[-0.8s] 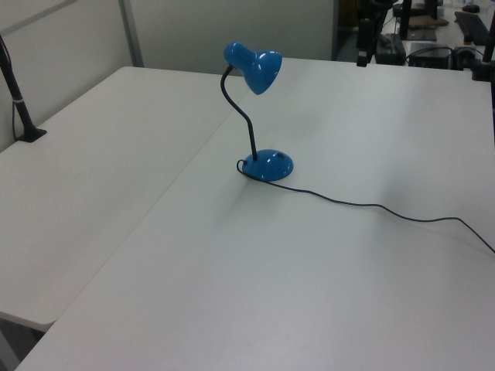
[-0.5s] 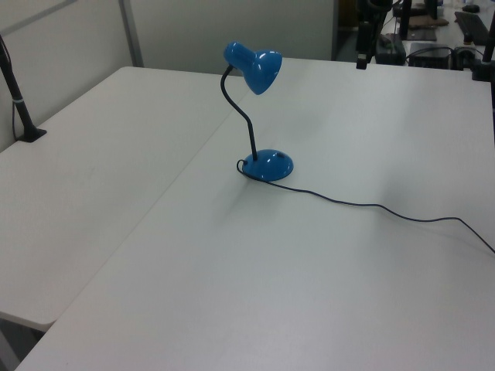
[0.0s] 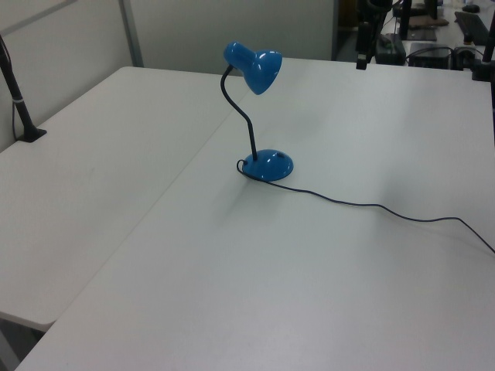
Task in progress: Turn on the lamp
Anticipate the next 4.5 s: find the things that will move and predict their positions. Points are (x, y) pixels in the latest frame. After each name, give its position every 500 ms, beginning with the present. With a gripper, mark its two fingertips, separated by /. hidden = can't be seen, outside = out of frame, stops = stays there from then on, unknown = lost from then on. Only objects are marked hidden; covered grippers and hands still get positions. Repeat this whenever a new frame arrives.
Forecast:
gripper: (370, 56)/(361, 69) (370, 55)/(362, 68) (366, 53)/(368, 67) (354, 73)/(361, 85) (322, 115)/(322, 117) (289, 144)/(289, 144) (278, 150)/(278, 150) (277, 154)/(277, 154) (274, 154)/(274, 154) (326, 133)/(326, 136)

